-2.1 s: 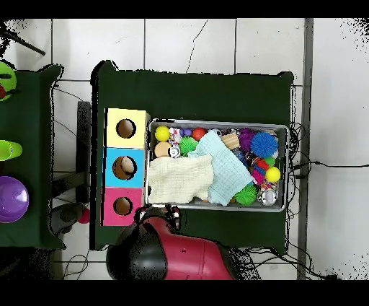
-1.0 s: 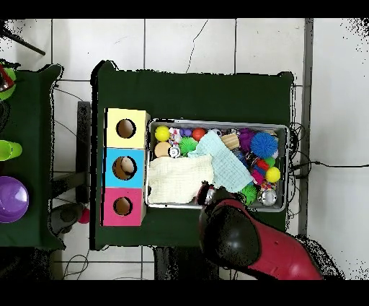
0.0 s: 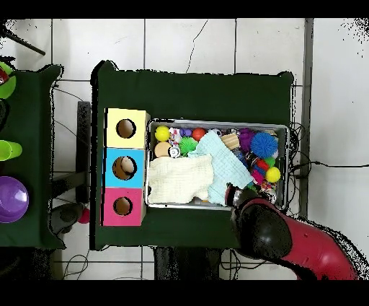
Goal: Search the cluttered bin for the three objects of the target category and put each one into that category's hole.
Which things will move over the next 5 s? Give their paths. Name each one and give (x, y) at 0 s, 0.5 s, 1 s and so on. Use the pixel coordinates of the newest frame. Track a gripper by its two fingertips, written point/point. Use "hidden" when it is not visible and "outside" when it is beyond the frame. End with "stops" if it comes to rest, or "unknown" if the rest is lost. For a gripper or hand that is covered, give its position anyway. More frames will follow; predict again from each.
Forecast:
gripper: (237, 185)/(250, 187) (233, 191)/(245, 192) (246, 189)/(258, 190) (257, 183)/(269, 184) (256, 180)/(268, 180) (254, 177)/(265, 178) (251, 177)/(262, 177) (250, 178)/(261, 177) (254, 177)/(264, 177) (255, 177)/(265, 176) (256, 176)/(267, 175)

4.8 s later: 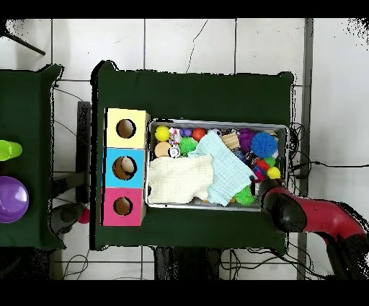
multicoloured spiky caterpillar toy: (264, 170) (264, 170) (264, 170) (263, 170) (261, 169) (259, 168) (258, 168) (255, 167) (246, 166) (235, 160) (222, 154)
light blue cloth: (222, 168) (223, 168) (223, 168) (222, 168) (221, 168) (220, 168) (220, 168) (219, 168) (216, 168) (213, 165) (209, 162)
gripper: (255, 177)/(266, 176) (259, 174)/(269, 174) (259, 174)/(271, 173) (258, 174)/(268, 174) (251, 176)/(261, 176) (252, 174)/(253, 173) (253, 173)/(253, 173) (250, 170)/(250, 170) (241, 171)/(241, 171) (230, 162)/(231, 162) (219, 157)/(219, 157)

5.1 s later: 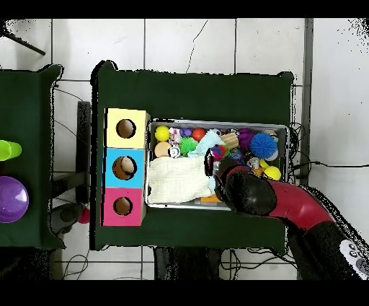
multicoloured spiky caterpillar toy: (218, 154) (209, 153) (199, 159) (198, 165) stops
light blue cloth: (208, 161) (205, 160) (201, 159) stops
gripper: (217, 157)/(217, 157) (206, 157)/(206, 158) (196, 163)/(199, 163) (192, 169)/(204, 169) (207, 171)/(219, 171) (228, 169)/(240, 169) (241, 170)/(253, 169) (242, 166)/(254, 166) (240, 163)/(252, 164) (219, 164)/(231, 164) (191, 165)/(203, 163)

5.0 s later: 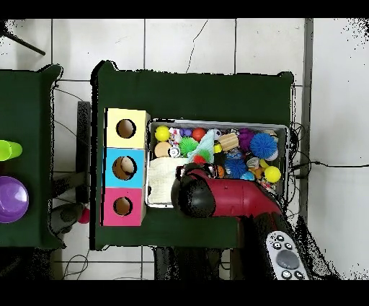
gripper: (191, 165)/(203, 163) (186, 176)/(197, 174) (191, 182)/(201, 181) (198, 183)/(209, 182) (203, 180)/(215, 180) (204, 176)/(215, 176) (193, 172)/(204, 172) (190, 169)/(201, 170) (189, 169)/(201, 170) (183, 171)/(194, 172) (176, 174)/(188, 175)

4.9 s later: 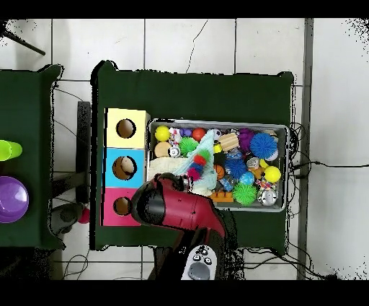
multicoloured spiky caterpillar toy: (198, 165) (198, 165) (198, 165) (197, 164) (195, 162) (191, 164) (185, 166) (184, 168) (189, 168) (197, 167) (204, 169)
light blue cloth: (199, 162) (199, 162) (200, 162) (200, 162) (200, 160) (201, 161) (201, 162) (204, 163) (209, 163) (216, 163) (220, 164)
cream cloth: (179, 180) (179, 180) (179, 180) (179, 180) (178, 180) (177, 180) (176, 180) (178, 181) (183, 182) (191, 184) (197, 185)
green spiky ball: (188, 146) (188, 146) (188, 146) (188, 146) (188, 146) (188, 146) (188, 146) (189, 147) (191, 147) (196, 148) (198, 150)
gripper: (176, 174)/(188, 175) (188, 171)/(199, 173) (196, 169)/(207, 171) (193, 166)/(204, 167) (186, 162)/(197, 164) (179, 162)/(190, 164) (170, 169)/(181, 170) (176, 168)/(187, 168) (184, 170)/(194, 170) (193, 171)/(203, 170) (205, 173)/(205, 173)

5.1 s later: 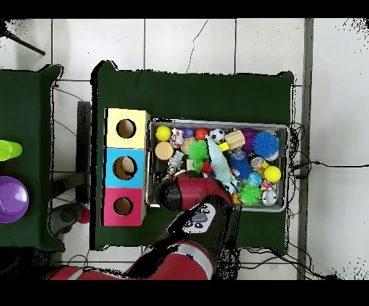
multicoloured spiky caterpillar toy: (205, 169) (221, 168) (228, 161) (233, 155) (235, 150) (234, 147) (228, 148) (213, 147) (198, 141) (176, 139) (168, 144)
light blue cloth: (221, 165) (228, 160) (229, 158) (228, 154) (227, 152) (225, 151) (223, 151) (219, 151) (209, 150) (197, 150) (191, 152)
cream cloth: (198, 185) (210, 184) (214, 180) (219, 175) (219, 168) (214, 162) (206, 161) (197, 157) (185, 150) (166, 148) (159, 151)
green spiky ball: (198, 150) (198, 151) (198, 151) (198, 151) (197, 151) (196, 150) (194, 150) (191, 148) hidden hidden hidden
gripper: (207, 173)/(207, 173) (223, 173)/(223, 173) (229, 168)/(229, 168) (238, 163)/(238, 163) (242, 155)/(242, 155) (239, 148)/(239, 148) (226, 151)/(226, 151) (212, 151)/(212, 151) (197, 144)/(197, 144) (174, 141)/(174, 141) (166, 147)/(166, 147)

